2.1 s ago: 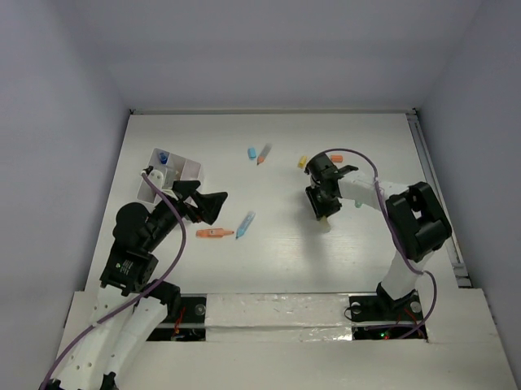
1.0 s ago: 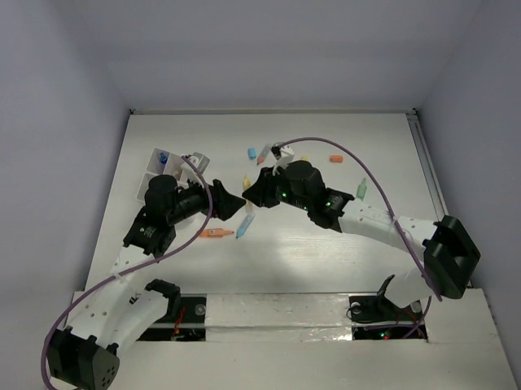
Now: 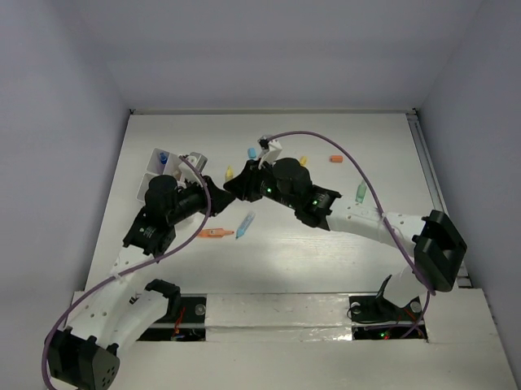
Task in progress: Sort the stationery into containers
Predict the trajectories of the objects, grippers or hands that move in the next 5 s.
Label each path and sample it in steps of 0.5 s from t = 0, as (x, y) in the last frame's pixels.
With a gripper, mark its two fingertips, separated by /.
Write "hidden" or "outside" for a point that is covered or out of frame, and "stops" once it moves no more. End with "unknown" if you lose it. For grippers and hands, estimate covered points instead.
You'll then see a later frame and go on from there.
yellow highlighter: (230, 183) (226, 182) (234, 183) (239, 190) (239, 190) (239, 190) (239, 190) (239, 190) (241, 190) stops
yellow cap: (302, 162) hidden (302, 162) (302, 162) (302, 163) (302, 163) (302, 163) (302, 163) (289, 161) (266, 158) (252, 162)
robot's left gripper: (233, 195)/(233, 195) (230, 193)/(231, 194) (236, 195)/(238, 196) (242, 202)/(243, 203) (243, 202)/(243, 204) (243, 202)/(243, 203) (243, 202)/(244, 203) (242, 202)/(243, 203) (243, 202)/(244, 203) (247, 202)/(249, 203) (247, 201)/(248, 201)
robot's right gripper: (225, 184)/(230, 183) (235, 177)/(248, 173) (291, 155)/(306, 157) (300, 153)/(315, 158) (297, 157)/(307, 160) (295, 156)/(306, 160) (298, 157)/(311, 158) (300, 159)/(306, 159) (300, 165)/(306, 165) (265, 140)/(270, 140) (249, 149)/(254, 148)

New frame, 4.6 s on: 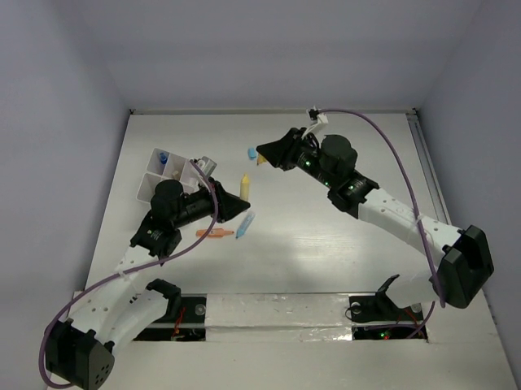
yellow highlighter: (244, 190) (244, 189) (243, 188) (241, 185) (238, 188) (238, 191) (239, 193) (238, 193) (224, 181) (209, 171) (182, 183)
yellow cap: (261, 158) (250, 164) (243, 167) (239, 169) (237, 173) (238, 176) (241, 180) (241, 180) (223, 170) (208, 160) hidden
robot's left gripper: (247, 202)/(248, 203) (247, 201)/(248, 201) (246, 201)/(248, 202) (244, 198)/(245, 199) (240, 200)/(242, 200) (239, 203)/(240, 203) (237, 205)/(239, 206) (236, 206)/(237, 207) (214, 185)/(234, 194) (183, 173)/(213, 182) (178, 171)/(208, 178)
robot's right gripper: (260, 144)/(265, 143) (247, 150)/(252, 150) (242, 155)/(247, 153) (236, 161)/(241, 159) (232, 167)/(238, 165) (233, 174)/(239, 172) (237, 178)/(242, 177) (237, 178)/(242, 178) (223, 157)/(228, 157) (202, 155)/(207, 155) (175, 165)/(180, 164)

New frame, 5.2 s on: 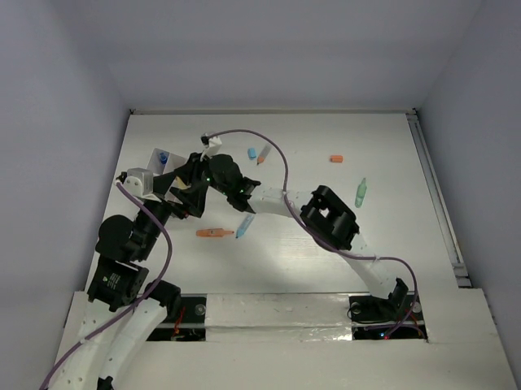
blue highlighter: (245, 224) (245, 224) (245, 224) (245, 224) (245, 224) (245, 224) (250, 225) (263, 220) (273, 212) stops
robot's left gripper: (178, 171)/(208, 178) (177, 171)/(207, 177) (182, 171)/(212, 178) (188, 171)/(216, 179) stops
robot's right gripper: (176, 168)/(181, 167) (182, 171)/(194, 167) (260, 143)/(268, 143) (267, 175)/(285, 173) (237, 222)/(256, 212) (240, 223)/(263, 212) (243, 224)/(266, 213) (263, 224)/(282, 214) (287, 209)/(305, 202) (262, 215)/(282, 209) (256, 212)/(277, 208)

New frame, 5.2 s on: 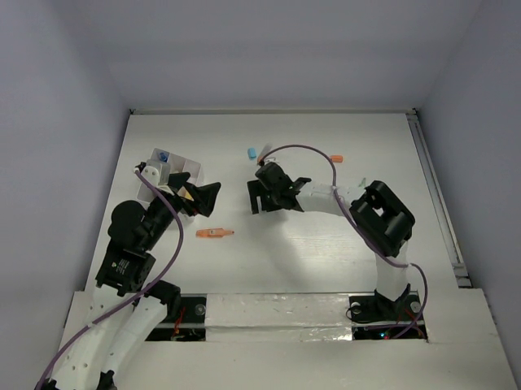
blue highlighter: (271, 210) (269, 206) (267, 193) (266, 179) (250, 175) (243, 177) (239, 181) (225, 167) (224, 164) (225, 166) (226, 168)
robot's left gripper: (192, 172)/(219, 181) (192, 172)/(219, 180) (206, 176)/(231, 182) (226, 193)/(242, 195) (239, 191)/(250, 193) (247, 190)/(252, 191) (246, 191)/(247, 191) (232, 178)/(234, 178) stops
robot's right gripper: (254, 206)/(275, 203) (262, 201)/(273, 198) (262, 196)/(268, 195) (262, 172)/(268, 171) (245, 167)/(251, 165) (237, 175)/(243, 173) (235, 177)/(244, 174) (254, 146)/(264, 144) (239, 137)/(251, 134) (245, 150)/(260, 146) (252, 150)/(258, 148)

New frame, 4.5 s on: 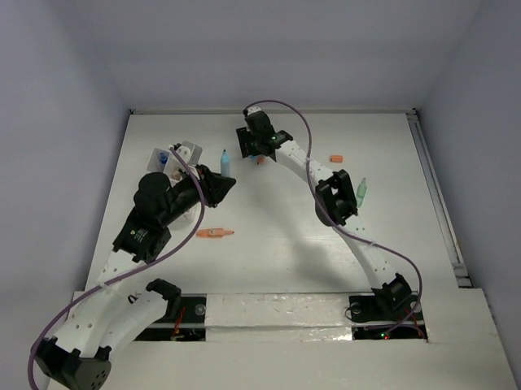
blue highlighter: (225, 166) (226, 168) (228, 171) (232, 175) (233, 175) (232, 175) (230, 173) (228, 172) (227, 174) (228, 179) (233, 191)
blue cap: (252, 155) (255, 159) (256, 157) (251, 144) (242, 148) (233, 152) (229, 153) (227, 155) (227, 158) (230, 163) (235, 177)
robot's left gripper: (232, 177)/(233, 178) (231, 178)/(232, 179) (234, 181)/(236, 182) (238, 186)/(240, 187) (238, 187)/(240, 187) (238, 187)/(240, 187) (236, 186)/(238, 187) (232, 185)/(234, 186) (230, 186)/(232, 187) (232, 190)/(234, 190) (235, 204)/(236, 205)
robot's right gripper: (245, 150)/(260, 146) (252, 150)/(258, 148) (250, 158)/(255, 158) (259, 124)/(263, 124) (238, 139)/(242, 139) (231, 144)/(235, 143) (226, 148)/(231, 147) (225, 150)/(231, 149) (223, 156)/(228, 155) (227, 162)/(231, 161) (231, 180)/(236, 179)

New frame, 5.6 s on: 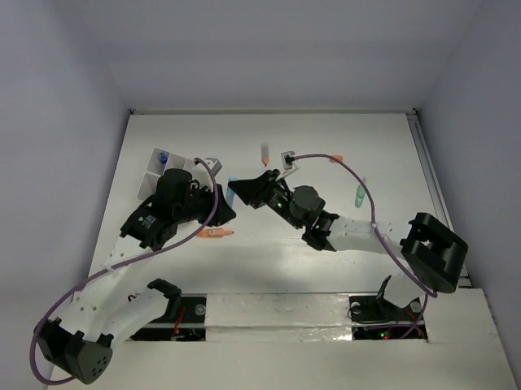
blue highlighter: (230, 196) (212, 190) (193, 184) (182, 180) hidden hidden hidden hidden (186, 194) stops
blue cap: (233, 182) (212, 177) (192, 172) (180, 169) hidden hidden hidden hidden hidden hidden hidden
grey highlighter with orange tip: (265, 154) (265, 154) (265, 154) (265, 154) (265, 154) hidden (265, 154) (269, 154) (277, 188) (283, 213) (285, 214)
robot's left gripper: (232, 210)/(233, 210) (216, 187)/(235, 193) (186, 175)/(215, 182) (180, 171)/(210, 177) (179, 170)/(209, 176) (180, 171)/(210, 177) (182, 170)/(212, 176) (184, 171)/(213, 177) (188, 171)/(216, 178) stops
robot's right gripper: (229, 187)/(233, 187) (234, 181)/(238, 180) (207, 161)/(211, 161) (178, 170)/(183, 168) (175, 179)/(190, 172) (234, 133)/(245, 132) (260, 148)/(280, 146) (266, 154)/(275, 152) (272, 186)/(277, 183) (280, 215)/(298, 200) (283, 237)/(304, 230)

